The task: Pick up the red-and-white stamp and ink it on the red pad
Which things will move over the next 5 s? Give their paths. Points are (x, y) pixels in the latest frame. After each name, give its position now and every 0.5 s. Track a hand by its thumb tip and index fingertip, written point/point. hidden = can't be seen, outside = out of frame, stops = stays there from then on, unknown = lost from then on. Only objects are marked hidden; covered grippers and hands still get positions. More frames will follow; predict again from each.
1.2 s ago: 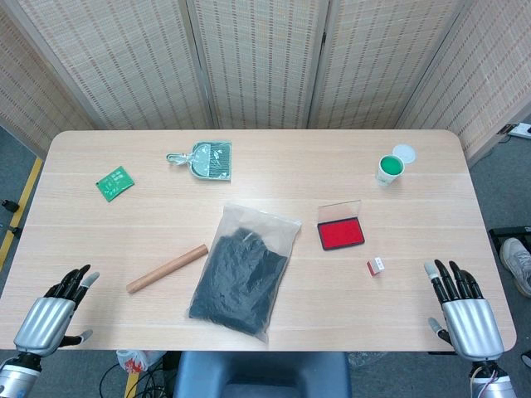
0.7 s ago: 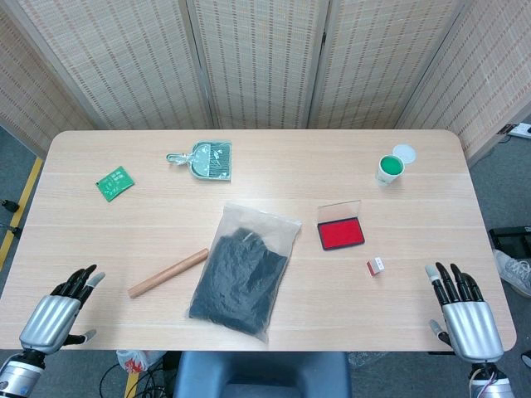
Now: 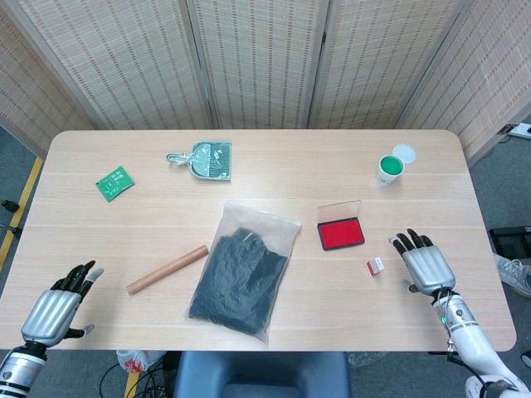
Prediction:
red-and-white stamp: (375, 266) (375, 266) (375, 266) (375, 266) (375, 266) (374, 265) (373, 259) (372, 248) (367, 238) (361, 234) (356, 231)
right robot hand: (405, 282)/(391, 240) (390, 276)/(376, 241) (384, 275)/(370, 246) (382, 274)/(368, 249) (382, 274)/(369, 250) (380, 271)/(370, 251) (379, 265)/(371, 248) (377, 255)/(373, 237) (372, 245)/(368, 226) (365, 241)/(360, 223) (359, 239)/(354, 221)

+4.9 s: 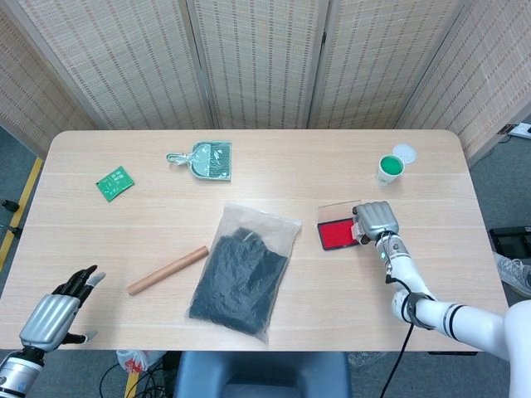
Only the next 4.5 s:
red-and-white stamp: (357, 231) (353, 231) (352, 231) (351, 233) (354, 243) (355, 258) (356, 265) (357, 269) stops
right robot hand: (360, 239)/(355, 221) (355, 239)/(350, 222) (354, 239)/(349, 222) (353, 241)/(349, 224) (357, 251)/(350, 233) (359, 265)/(351, 248) (359, 272)/(352, 255) (360, 275)/(350, 252) (363, 280)/(346, 236) (370, 283)/(351, 236)

